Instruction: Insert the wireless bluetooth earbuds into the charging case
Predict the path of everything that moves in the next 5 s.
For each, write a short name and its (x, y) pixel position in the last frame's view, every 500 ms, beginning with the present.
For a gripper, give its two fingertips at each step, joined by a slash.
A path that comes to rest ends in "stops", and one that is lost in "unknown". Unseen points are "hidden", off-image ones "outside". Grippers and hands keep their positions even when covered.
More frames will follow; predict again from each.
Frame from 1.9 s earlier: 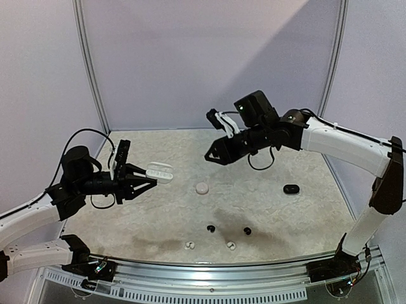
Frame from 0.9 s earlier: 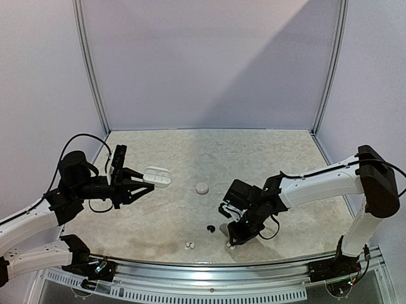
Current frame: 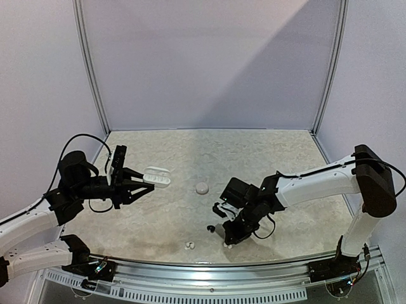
white charging case: (157, 177) (156, 185) (154, 187) (154, 187) (155, 177) (154, 175) (154, 177) (155, 177) (154, 174) (151, 169) (142, 167)
white earbud: (228, 245) (211, 211) (198, 159) (189, 147) (161, 160) (159, 177) (160, 177) (160, 180) (159, 178) (156, 171) (149, 168)
robot's left gripper: (153, 180)/(153, 186) (152, 187)/(151, 194) (151, 188)/(149, 196) (151, 188)/(149, 197) (151, 178)/(150, 186) (151, 177)/(150, 185) (151, 178)/(150, 186) (152, 179)/(151, 186) (152, 177)/(151, 185) (152, 176)/(152, 182) (137, 171)/(138, 175)
robot's right gripper: (227, 243)/(228, 243) (209, 209)/(209, 208) (198, 156)/(199, 155) (189, 144)/(189, 144) (160, 159)/(161, 158) (160, 178)/(160, 176) (161, 176)/(161, 174) (160, 179)/(160, 178) (160, 185)/(161, 175) (162, 152)/(167, 138) (183, 184)/(187, 181)

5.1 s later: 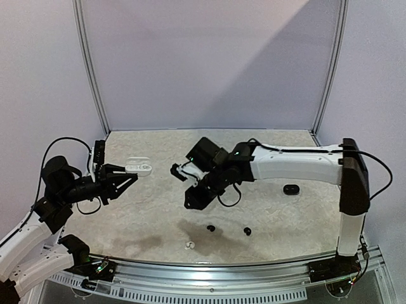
white charging case: (138, 167) (138, 170) (137, 169) (137, 170) (138, 170) (138, 172) (138, 175) (138, 179) (138, 183) stops
white earbud: (145, 168) (144, 170) (143, 170) (144, 171) (144, 171) (144, 172) (145, 176) (144, 182) (144, 186) stops
white earbud: (190, 245) (190, 245) (190, 245) (189, 246) (188, 248) (186, 231) (177, 193) (145, 187) (127, 183) (134, 183) (135, 182)
robot's left gripper: (135, 171)/(137, 176) (135, 174)/(136, 179) (134, 174)/(136, 178) (134, 174)/(136, 179) (134, 175)/(136, 179) (135, 175)/(136, 180) (136, 178)/(136, 184) (138, 182)/(138, 189) (139, 184)/(138, 192) stops
robot's right gripper: (186, 207)/(189, 204) (190, 236)/(193, 233) (190, 242)/(193, 239) (189, 247)/(192, 244) (188, 247)/(189, 246) (189, 244)/(189, 243) (183, 176)/(184, 175) (138, 143)/(139, 142) (131, 181)/(131, 180) (137, 179)/(137, 179) (139, 179)/(139, 178)

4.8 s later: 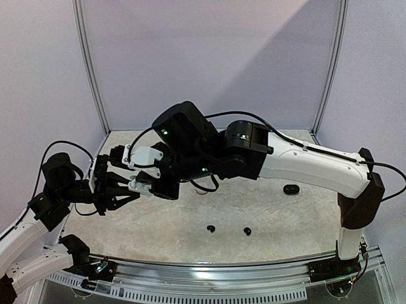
white charging case: (141, 186) (142, 181) (143, 179) (144, 180) (144, 181) (145, 183) (146, 185) (146, 185) (146, 187) (146, 190) (147, 194)
white earbud: (147, 187) (146, 183) hidden hidden hidden hidden hidden hidden hidden hidden (150, 199)
white earbud: (135, 184) (136, 179) (136, 178) (137, 178) (138, 179) (139, 181) (139, 183) (139, 183) (140, 184) (140, 188) (140, 192)
robot's right gripper: (138, 180)/(138, 180) (139, 176)/(139, 175) (137, 178)/(139, 172) (137, 181)/(139, 174) (138, 179)/(139, 177) (140, 181)/(140, 179) (139, 185)/(141, 180) (141, 185)/(141, 183) (141, 182)/(141, 182) (141, 189)/(142, 186) (142, 193)/(142, 192)

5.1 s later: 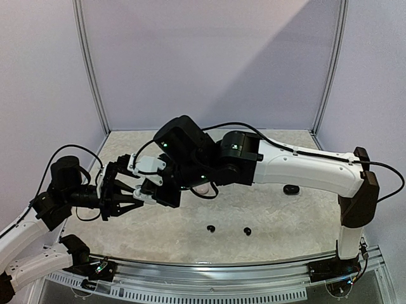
robot's right gripper: (142, 195)/(142, 192) (142, 198)/(143, 194) (142, 197)/(143, 196) (144, 193)/(144, 193) (143, 188)/(143, 188) (141, 187)/(142, 184) (141, 197)/(143, 190) (143, 194)/(143, 192) (143, 189)/(144, 188) (144, 190)/(144, 188) (142, 195)/(144, 188)

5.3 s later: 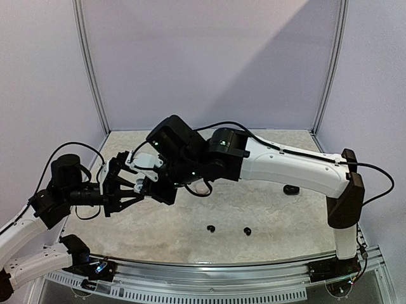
white charging case: (147, 188) (146, 187) (146, 186) (146, 186) (149, 182) (163, 172) (210, 164) (228, 184) (232, 184) stops
robot's left gripper: (142, 190)/(143, 196) (143, 185)/(144, 192) (142, 190)/(143, 198) (142, 186)/(143, 194) (145, 182)/(145, 190) (152, 178)/(152, 185) (144, 158)/(157, 178) (144, 160)/(158, 178) (149, 155)/(164, 174) (151, 151)/(165, 172) (153, 151)/(166, 172)
robot's right gripper: (141, 195)/(144, 187) (143, 182)/(146, 174) (149, 163)/(155, 156) (157, 189)/(161, 182) (163, 195)/(170, 172) (155, 184)/(156, 178) (215, 161)/(218, 160) (225, 183)/(231, 185) (241, 167)/(256, 162) (290, 193)/(295, 176) (294, 195)/(294, 183)

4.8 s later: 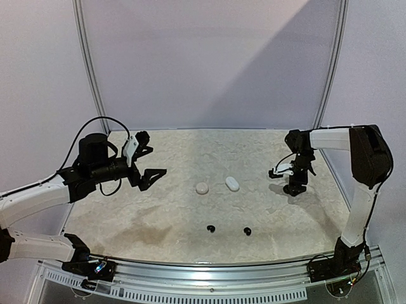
black charging case: (291, 189) (287, 184) (232, 122) hidden hidden (154, 154) (156, 157) (157, 161) (158, 160) (159, 158) (159, 156)
robot's left gripper: (152, 150)/(166, 172) (153, 151)/(166, 172) (153, 139)/(162, 152) (147, 129)/(154, 141) (148, 144)/(151, 149) (148, 147)/(150, 151) (152, 159)/(152, 166) (152, 159)/(152, 166) (153, 160)/(153, 175) (153, 159)/(154, 172) (154, 158)/(154, 170)
robot's right gripper: (293, 195)/(294, 179) (293, 193)/(293, 185) (232, 127)/(236, 116) (165, 144)/(168, 130) (152, 151)/(155, 136) (152, 168)/(158, 134) (171, 153)/(179, 127) (160, 166)/(162, 159) (163, 168)/(165, 162) (164, 165)/(166, 158) (164, 165)/(165, 158)

